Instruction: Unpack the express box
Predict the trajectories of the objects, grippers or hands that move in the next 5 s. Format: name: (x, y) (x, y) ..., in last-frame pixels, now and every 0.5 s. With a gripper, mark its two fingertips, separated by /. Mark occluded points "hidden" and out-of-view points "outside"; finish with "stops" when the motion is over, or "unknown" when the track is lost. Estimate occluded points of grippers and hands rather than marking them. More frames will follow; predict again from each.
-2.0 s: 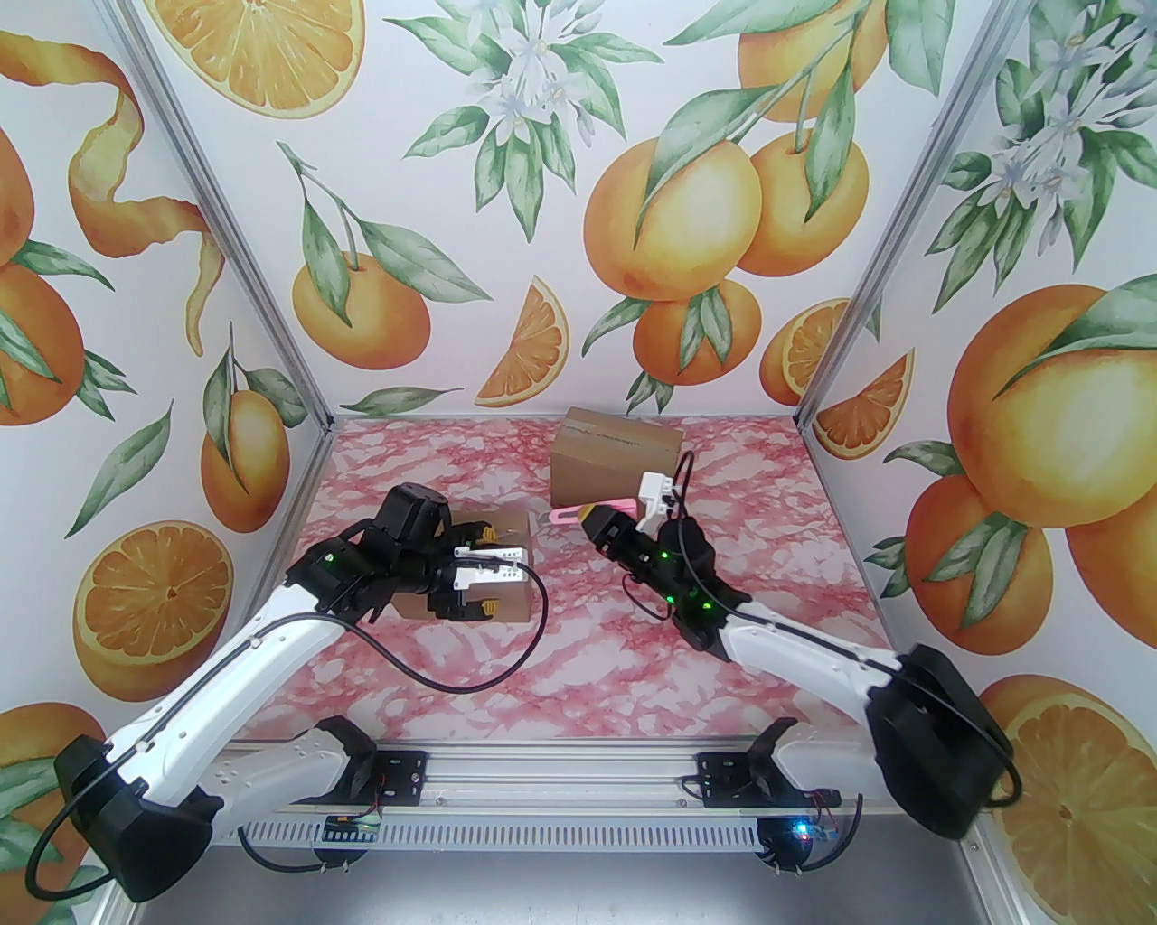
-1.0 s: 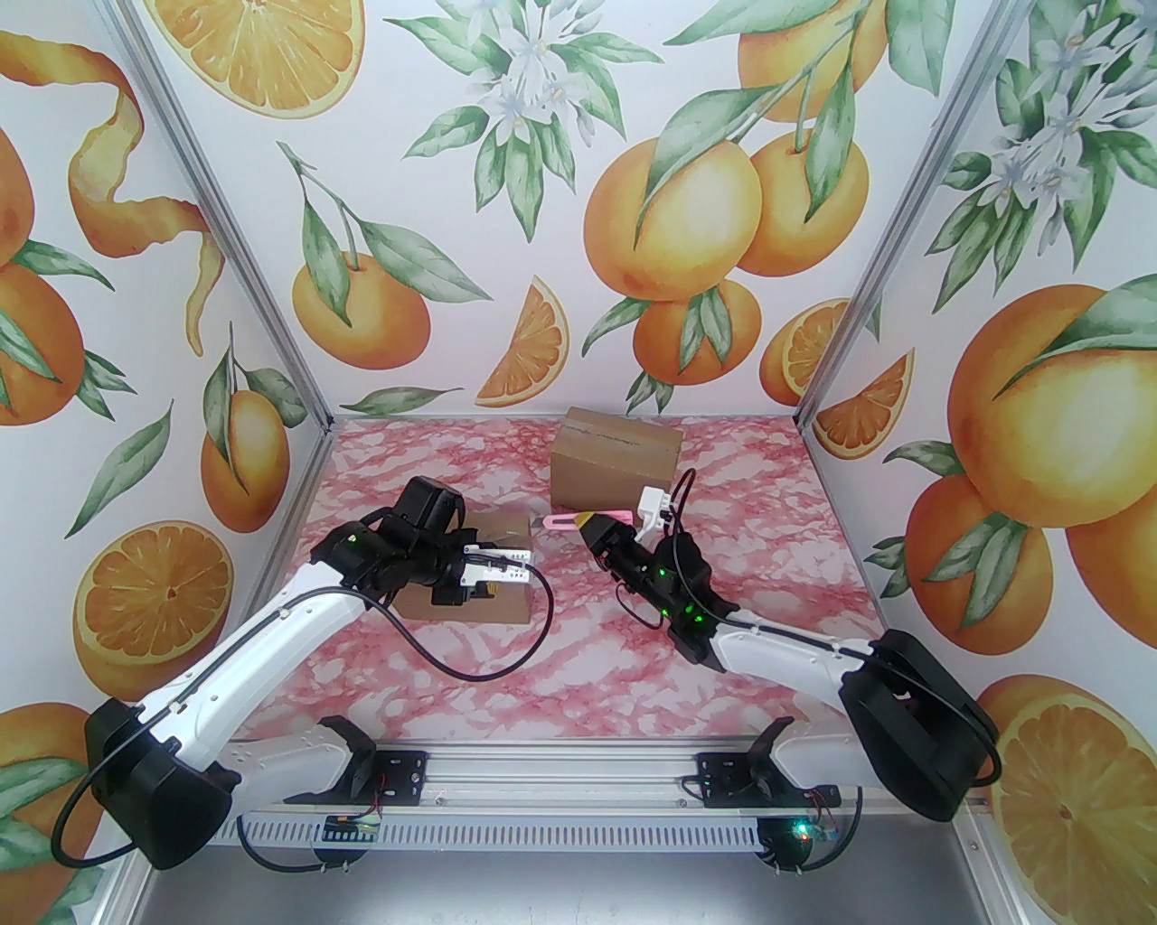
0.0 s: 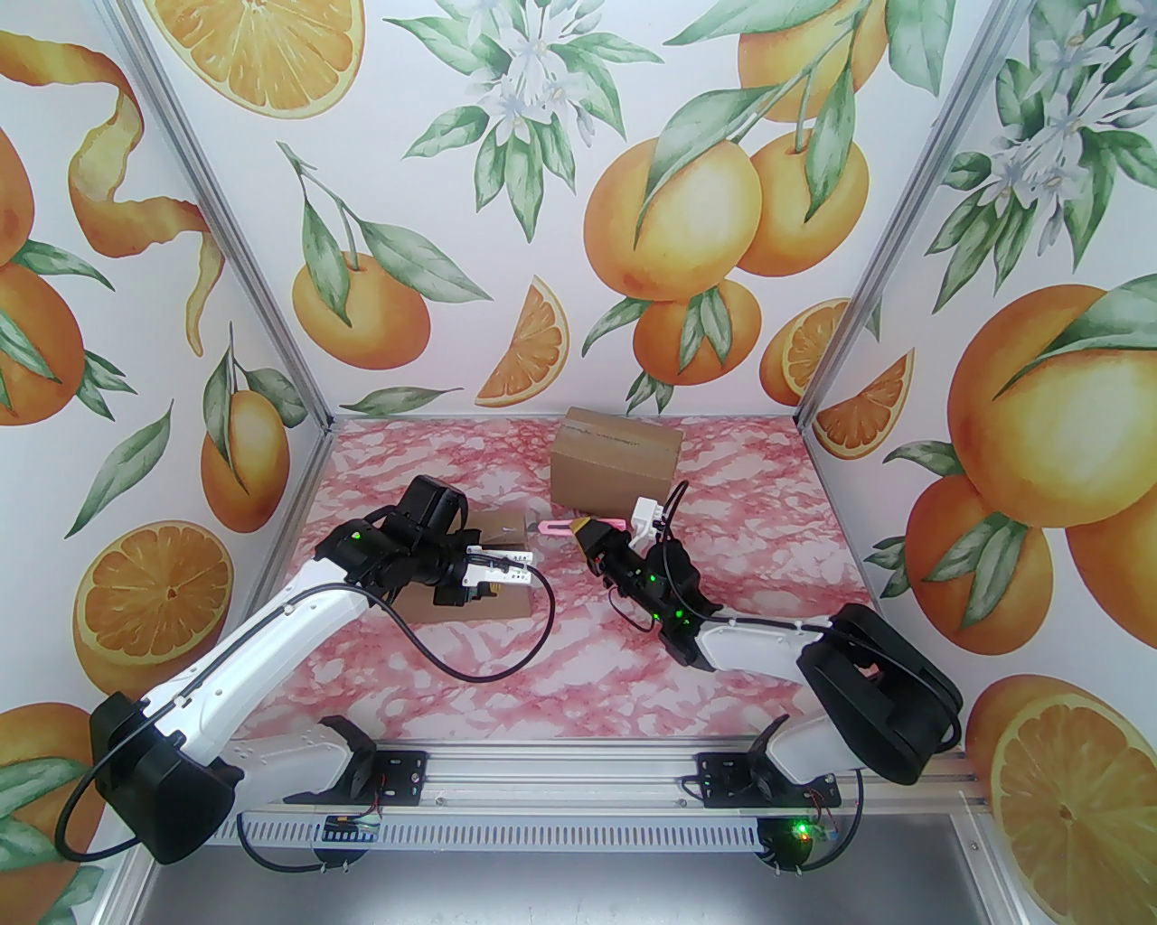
left gripper: (495, 549)/(495, 589) (493, 552)/(493, 588) (492, 553)/(492, 588) (492, 555)/(492, 591) (492, 555)/(492, 591) (491, 552)/(491, 591) (490, 549)/(490, 591) (490, 545)/(490, 589) (490, 540)/(491, 586) (494, 525)/(491, 587) (504, 512)/(495, 586)

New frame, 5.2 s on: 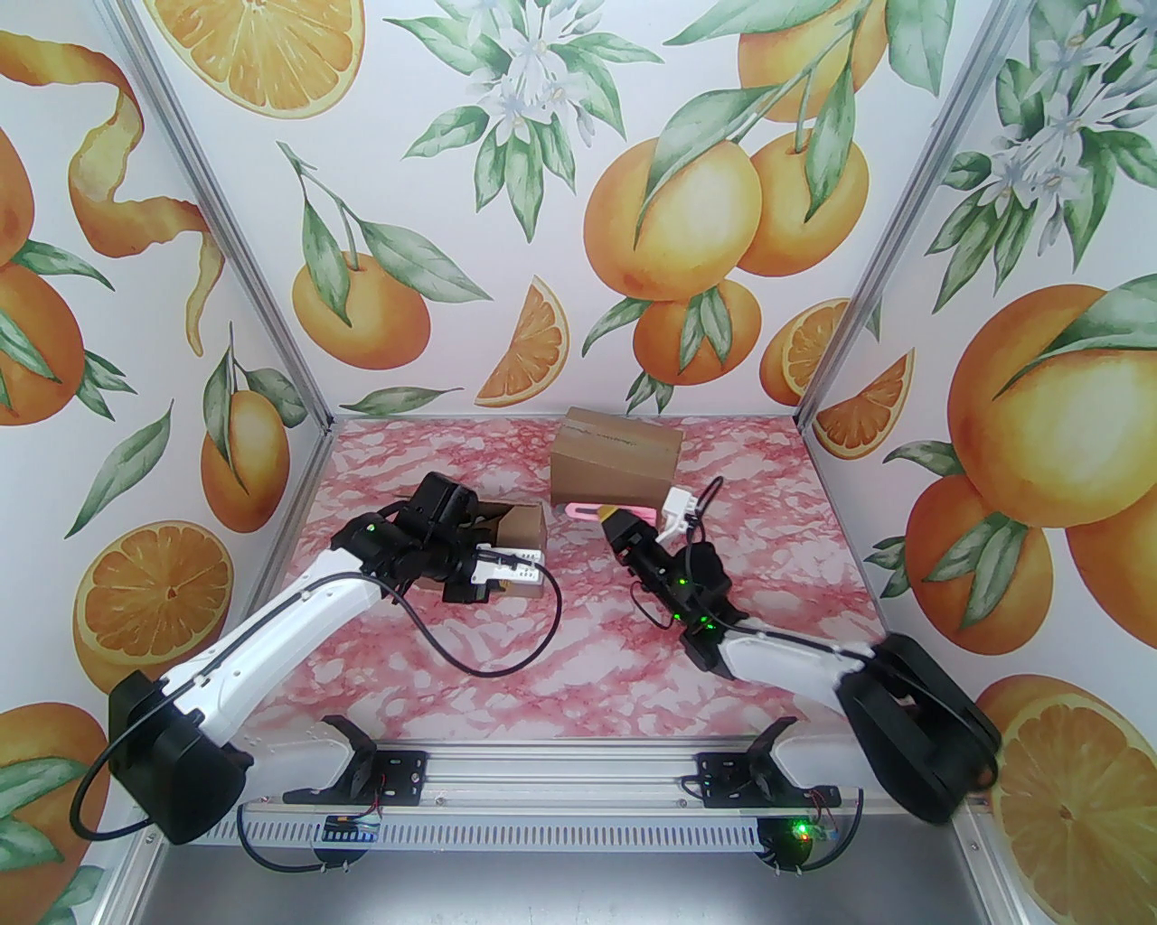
cardboard box with flaps: (481, 549) (486, 531) (486, 529) (486, 537) (487, 535) (488, 532) (491, 530) (496, 529) (497, 525) (497, 515) (494, 512)
pink utility knife: (609, 513) (683, 549) (669, 575) (674, 565) (674, 565) (674, 565) (674, 565) (674, 565) (674, 565) (674, 565) hidden
left gripper: (508, 509)/(499, 584) (523, 488)/(519, 558) (523, 484)/(523, 551) (533, 524)/(532, 537) (510, 507)/(507, 518) (487, 489)/(483, 499) (472, 477)/(467, 486) (468, 472)/(462, 481) (462, 474)/(457, 483) (454, 486)/(450, 495) (457, 491)/(453, 500)
right gripper: (600, 518)/(606, 508) (678, 555)/(687, 546) (667, 580)/(676, 571) (683, 542)/(698, 529) (628, 541)/(639, 528) (572, 541)/(580, 527) (547, 520)/(553, 506) (563, 489)/(569, 474) (554, 484)/(559, 469) (519, 473)/(523, 459) (505, 509)/(509, 496)

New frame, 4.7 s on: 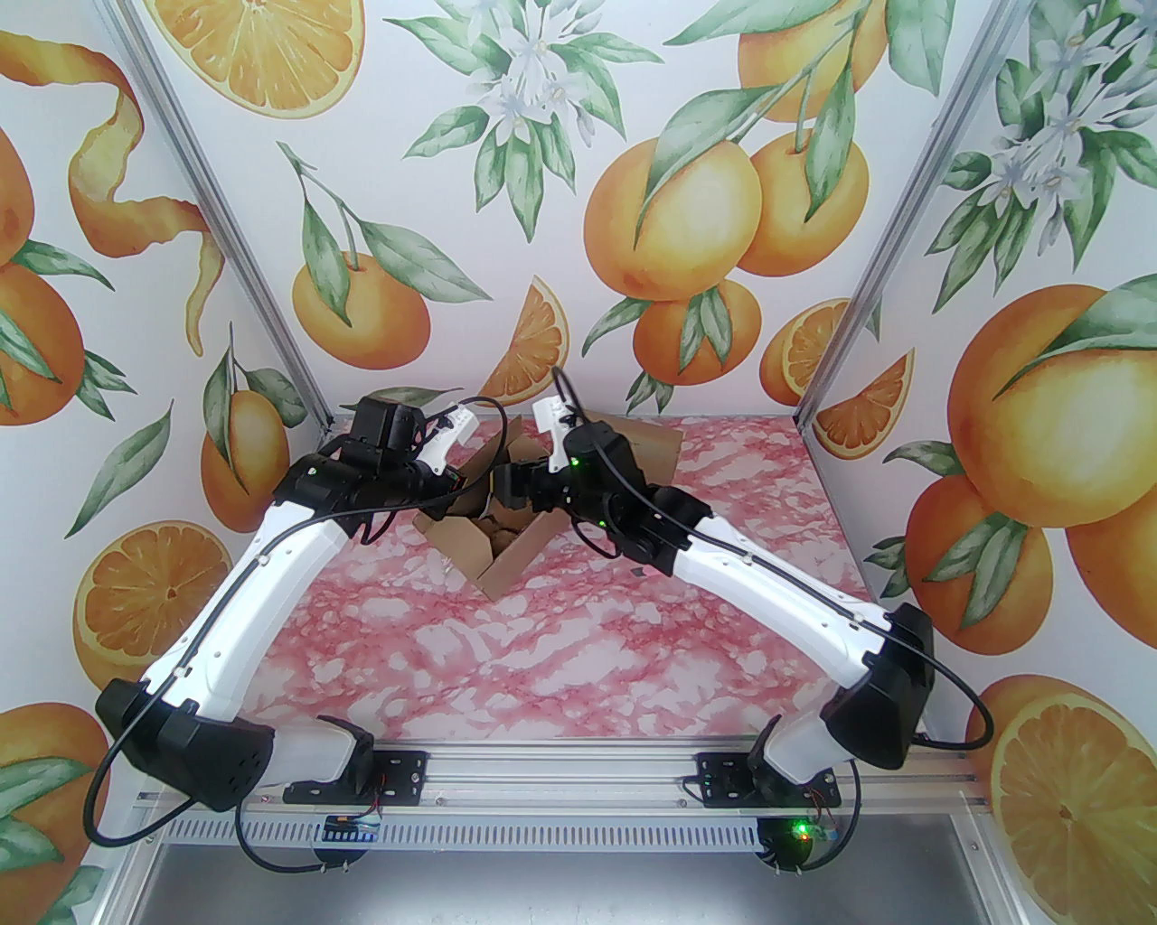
left gripper: (459, 488)/(456, 497) (456, 493)/(452, 502) (461, 495)/(457, 504) (463, 499)/(459, 508) (466, 503)/(461, 512) (468, 508)/(463, 517) stops
right gripper: (495, 490)/(499, 475) (512, 522)/(515, 509) (524, 520)/(528, 508) (526, 517)/(553, 491) (528, 514)/(578, 474) (530, 511)/(604, 457) (524, 515)/(596, 460) (527, 511)/(599, 460) (559, 482)/(624, 454) (552, 489)/(562, 465) (519, 501)/(540, 466)

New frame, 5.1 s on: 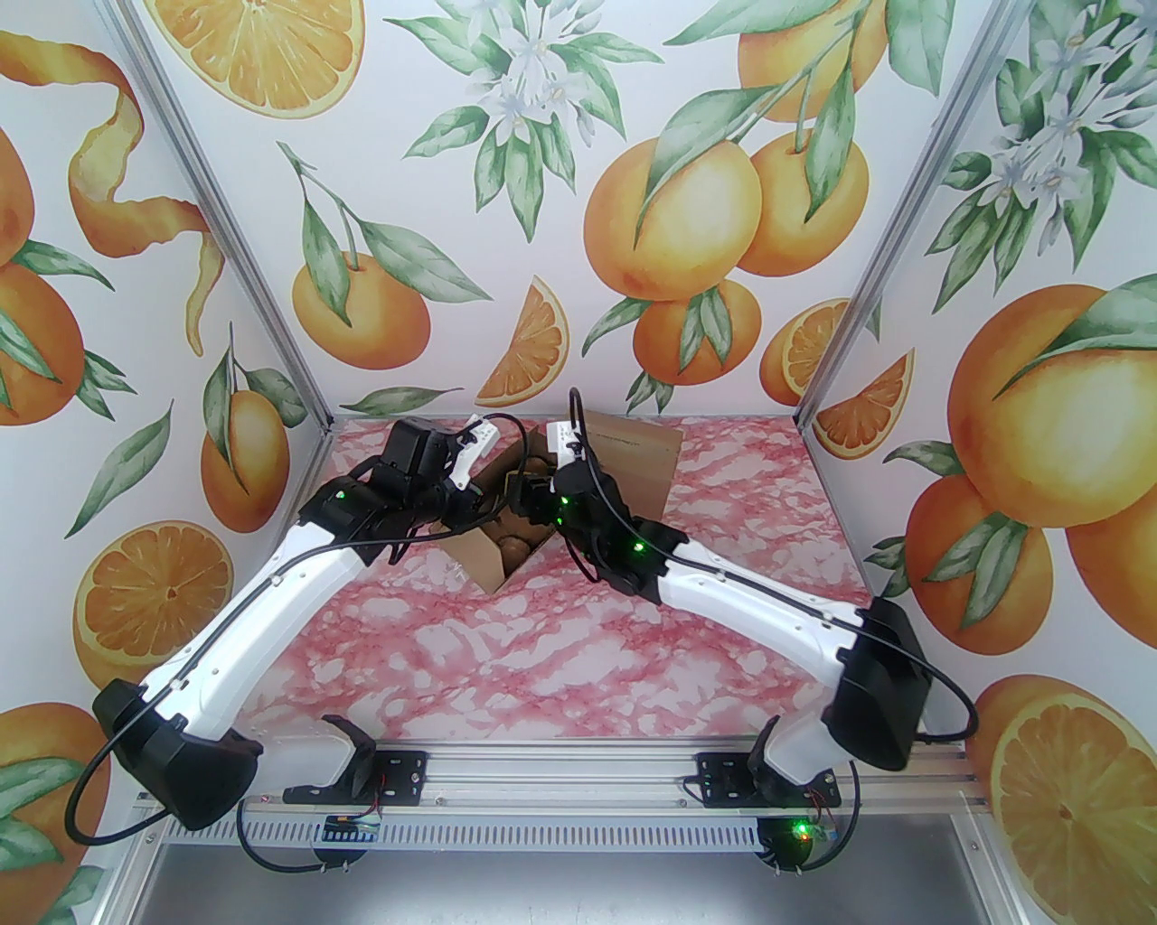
cardboard box with flaps: (508, 511) (510, 511) (511, 510) (489, 501) (451, 487) (412, 473) (402, 474) (392, 475) (383, 475) stops
brown teddy bear: (519, 518) (521, 516) (523, 514) (532, 496) (545, 468) (559, 439) (531, 460) (503, 482) (481, 499) stops
left gripper: (475, 508)/(470, 517) (478, 508)/(472, 517) (480, 508)/(475, 517) (459, 498)/(454, 507) (422, 481)/(419, 490) (385, 464)/(383, 473) (376, 449)/(374, 459) (367, 433)/(365, 444) (379, 427)/(378, 438) (480, 455)/(479, 470) (535, 466)/(533, 477)
right gripper: (512, 504)/(535, 466) (506, 509)/(526, 473) (500, 513)/(517, 480) (512, 488)/(528, 459) (536, 444)/(551, 420) (560, 399)/(575, 381) (548, 398)/(559, 381) (536, 397)/(543, 381) (542, 400)/(545, 386) (622, 423)/(625, 410) (602, 464)/(606, 451)

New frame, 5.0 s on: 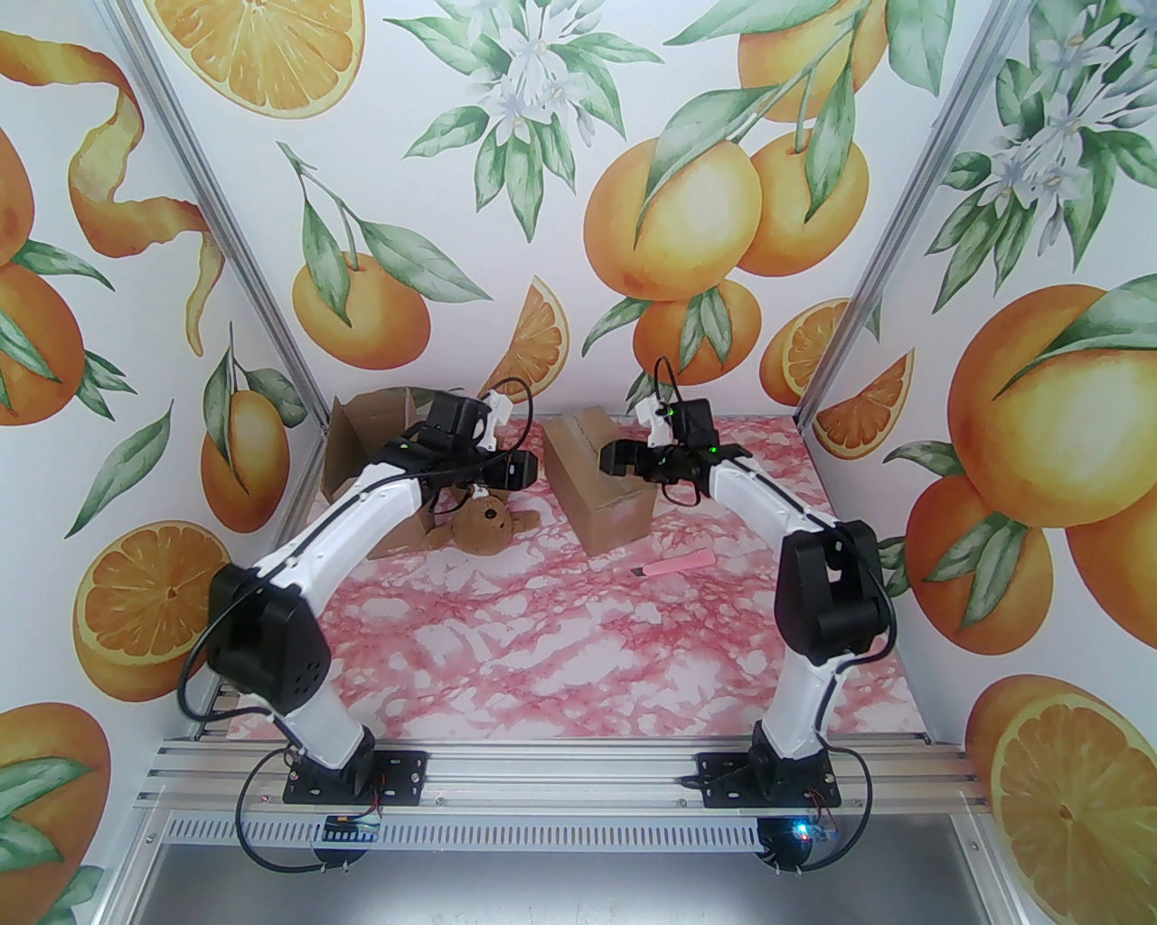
taped cardboard box: (598, 481) (571, 504) (570, 508) stops
left gripper: (535, 466)/(533, 477) (556, 474)/(554, 485) (551, 485)/(548, 497) (576, 497)/(569, 511) (678, 522)/(664, 538) (681, 561)/(669, 579) (685, 567)/(674, 588) (682, 561)/(673, 581) (677, 564)/(673, 577) (682, 563)/(678, 573) (689, 559)/(686, 570)
right gripper: (602, 464)/(606, 452) (571, 497)/(574, 486) (598, 502)/(603, 490) (676, 506)/(686, 492) (759, 545)/(773, 530) (778, 558)/(793, 543) (777, 561)/(792, 546) (772, 563)/(786, 548) (770, 577)/(786, 562) (752, 576)/(768, 562) (730, 570)/(744, 557)

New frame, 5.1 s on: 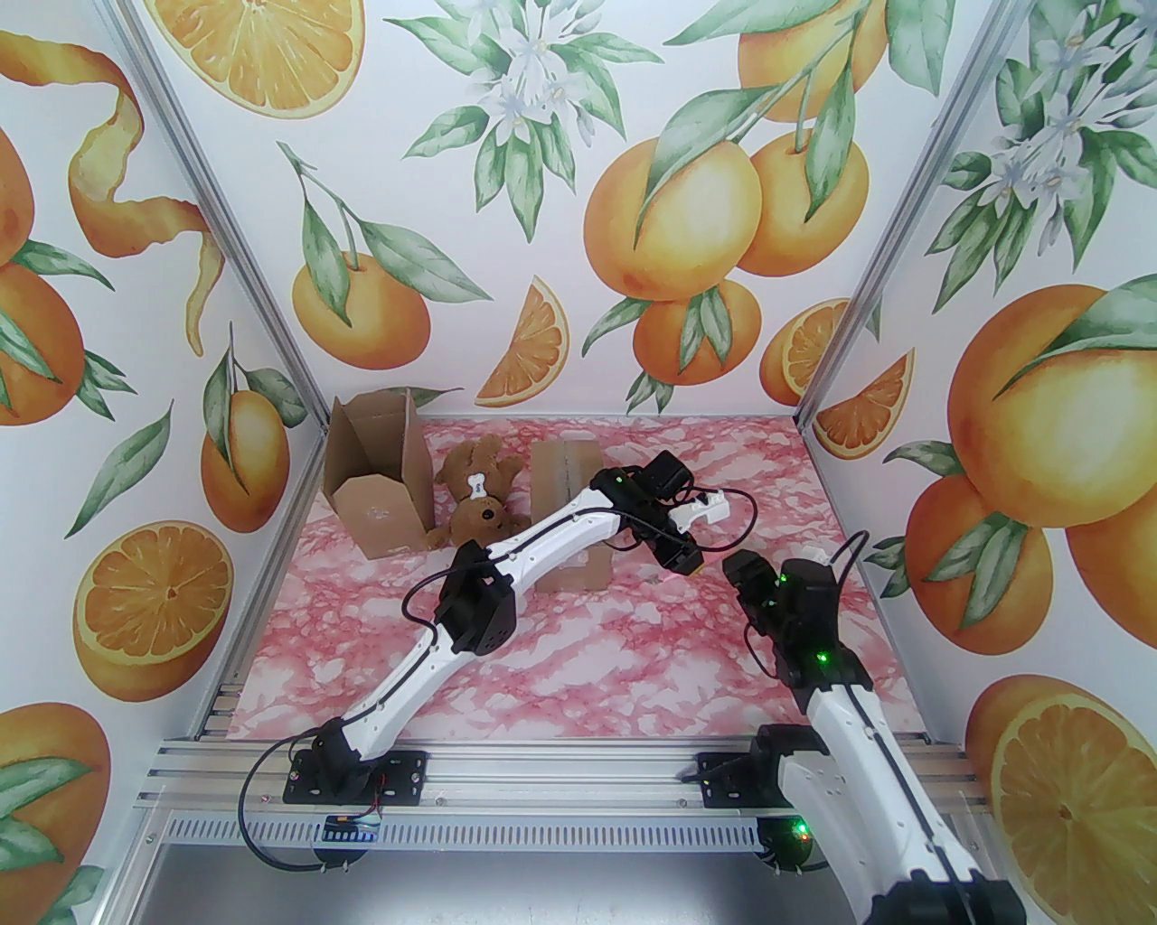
pink utility knife: (682, 558) (689, 563) (709, 594) (732, 638) (732, 638) (732, 638) (732, 638) (734, 639) (739, 642) (719, 622) (687, 594)
left gripper: (691, 558)/(687, 569) (697, 557)/(693, 568) (702, 562)/(695, 574) (705, 588)/(695, 602) (716, 632)/(707, 652) (726, 637)/(721, 659) (734, 641)/(734, 664) (732, 639)/(734, 661) (731, 642)/(732, 659) (709, 622)/(708, 634) (682, 594)/(680, 605)
right gripper: (725, 569)/(739, 556) (732, 561)/(747, 549) (736, 561)/(753, 548) (745, 578)/(760, 565) (770, 605)/(783, 592) (805, 608)/(822, 594) (835, 611)/(857, 596) (830, 609)/(852, 595) (818, 614)/(840, 600) (796, 629)/(816, 616) (777, 640)/(795, 627)

